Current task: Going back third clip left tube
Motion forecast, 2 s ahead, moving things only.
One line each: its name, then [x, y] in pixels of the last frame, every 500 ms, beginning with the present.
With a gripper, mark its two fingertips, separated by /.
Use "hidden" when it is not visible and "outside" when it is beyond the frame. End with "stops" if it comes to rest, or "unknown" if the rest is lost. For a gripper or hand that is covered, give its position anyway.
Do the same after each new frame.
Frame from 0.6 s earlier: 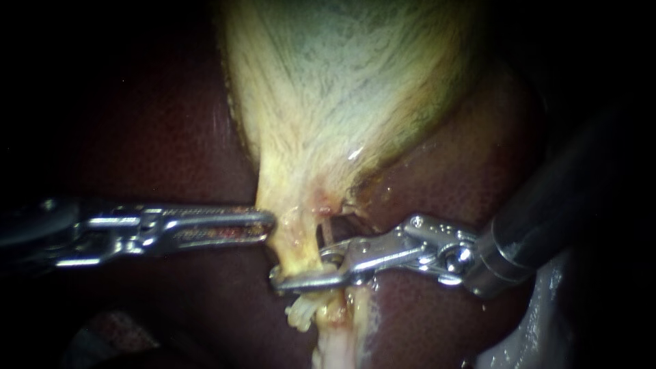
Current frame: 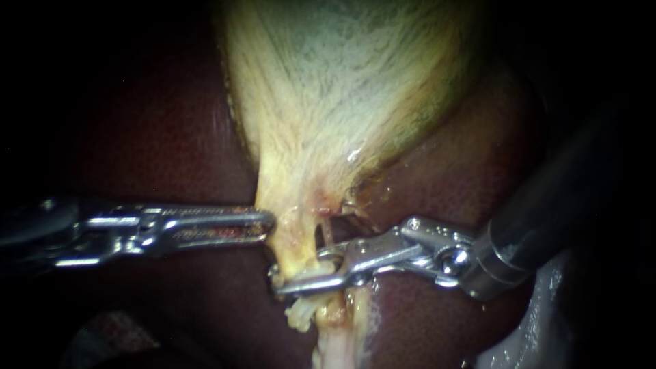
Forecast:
white surgical clip: [300, 275] [300, 265] [300, 265] [303, 265] [315, 263]
left gripper: [274, 219]/[269, 232] [273, 218]/[268, 232] [270, 218]/[265, 232] [273, 219]/[268, 232] [289, 219]/[284, 232]
right gripper: [277, 290]/[274, 268] [295, 301]/[290, 244] [351, 289]/[337, 232] [404, 266]/[391, 206] [406, 262]/[394, 203]

